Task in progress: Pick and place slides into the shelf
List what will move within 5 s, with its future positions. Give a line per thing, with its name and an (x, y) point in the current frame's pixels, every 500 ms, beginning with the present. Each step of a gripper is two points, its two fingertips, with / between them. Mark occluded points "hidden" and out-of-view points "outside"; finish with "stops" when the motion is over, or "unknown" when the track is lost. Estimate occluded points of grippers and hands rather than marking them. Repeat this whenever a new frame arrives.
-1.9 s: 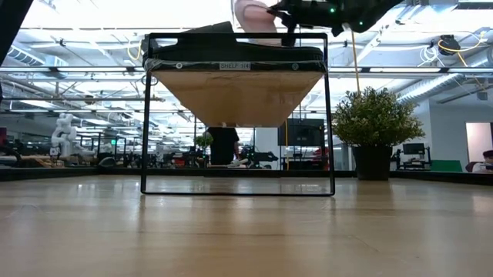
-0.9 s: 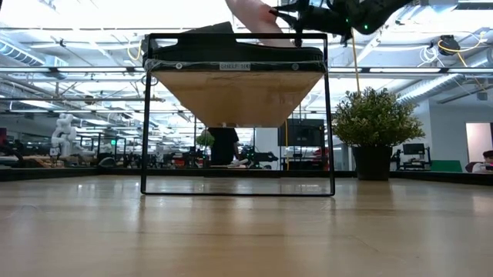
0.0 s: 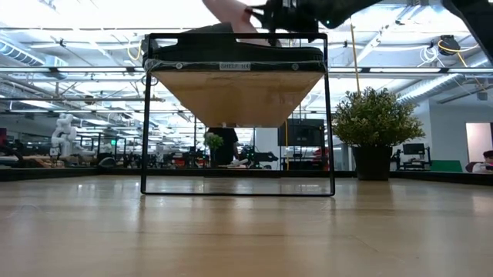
pink slide sandal: (240, 21) (236, 42) hidden hidden hidden hidden hidden hidden hidden hidden hidden
robot's right gripper: (245, 1)/(245, 1) (246, 29)/(246, 29) (247, 45)/(247, 45) (239, 60)/(239, 60) (239, 73)/(239, 73) (237, 81)/(237, 81) (238, 84)/(238, 84) (235, 79)/(236, 80) (237, 80)/(238, 84) stops

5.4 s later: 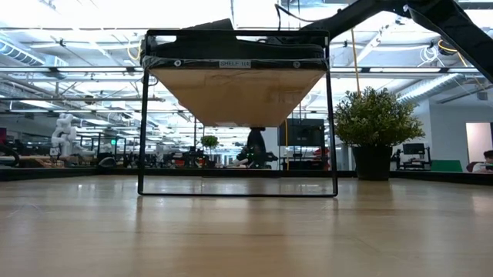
robot's right gripper: (232, 84)/(234, 89) (232, 86)/(233, 87) (233, 77)/(233, 77) (239, 75)/(239, 76) (240, 74)/(240, 74) (240, 74)/(240, 74) (240, 68)/(240, 68) (243, 69)/(243, 69) (244, 70)/(244, 73) stops

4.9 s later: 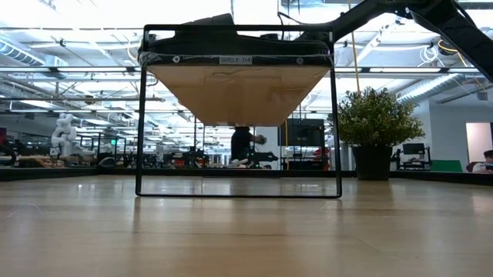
robot's left gripper: outside outside outside outside outside outside (208, 59)/(211, 58) (212, 74)/(212, 74) (212, 80)/(215, 76) (213, 76)/(217, 71) (213, 92)/(223, 82)
robot's right gripper: (243, 67)/(244, 74) (245, 71)/(246, 78) (246, 74)/(248, 84) (244, 69)/(246, 79) (251, 55)/(251, 65) (267, 42)/(266, 51) (268, 65)/(268, 74) (272, 60)/(273, 66) (284, 46)/(285, 51) (288, 39)/(289, 44) (288, 39)/(289, 44)

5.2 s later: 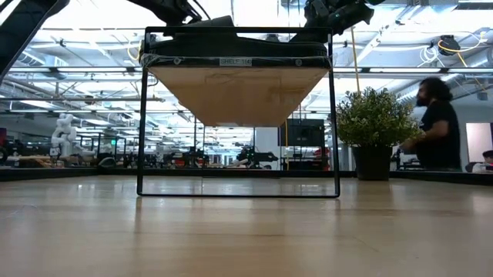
robot's left gripper: (212, 99)/(222, 88) (215, 98)/(225, 87) (216, 104)/(227, 92) (225, 94)/(226, 93) (226, 89)/(226, 89) (224, 87)/(224, 87) (219, 88)/(219, 88) (216, 91)/(216, 91) (216, 97)/(217, 96) (219, 95)/(222, 92) (211, 99)/(219, 91)

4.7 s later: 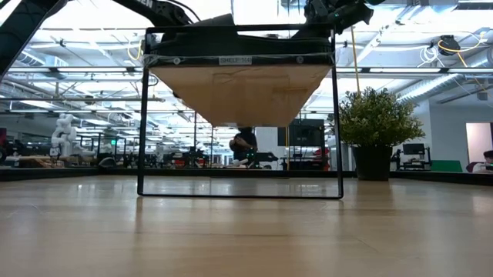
robot's left gripper: (217, 96)/(222, 91) (211, 92)/(219, 83) (234, 62)/(241, 51) (237, 63)/(244, 52) (192, 50)/(200, 43) (177, 41)/(185, 34) (174, 43)/(182, 37) (172, 44)/(181, 38) (143, 30)/(151, 22) outside (121, 13)/outside
robot's right gripper: (287, 38)/(288, 43) (287, 38)/(288, 43) (287, 37)/(288, 42) (292, 42)/(292, 48) (284, 66)/(284, 70) (284, 95)/(284, 98) (287, 101)/(288, 103) (289, 85)/(289, 87) (316, 16)/(317, 20) outside outside

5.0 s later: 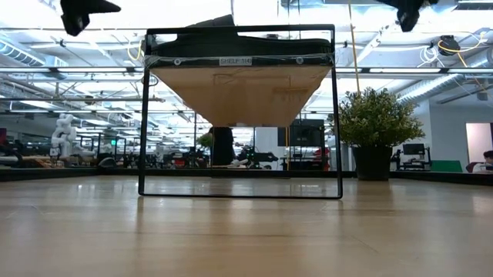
robot's left gripper: (121, 13)/outside (122, 38)/(115, 21) (95, 45)/(81, 25) (77, 71)/(61, 55) (81, 89)/(71, 78) (81, 107)/(73, 99) (79, 111)/(69, 103) (60, 118)/(40, 111) stops
robot's right gripper: outside outside/(377, 3) outside/(403, 2) (392, 40)/(384, 49) (380, 70)/(375, 78) (370, 105)/(369, 110) (367, 108)/(368, 113) (366, 102)/(366, 107) stops

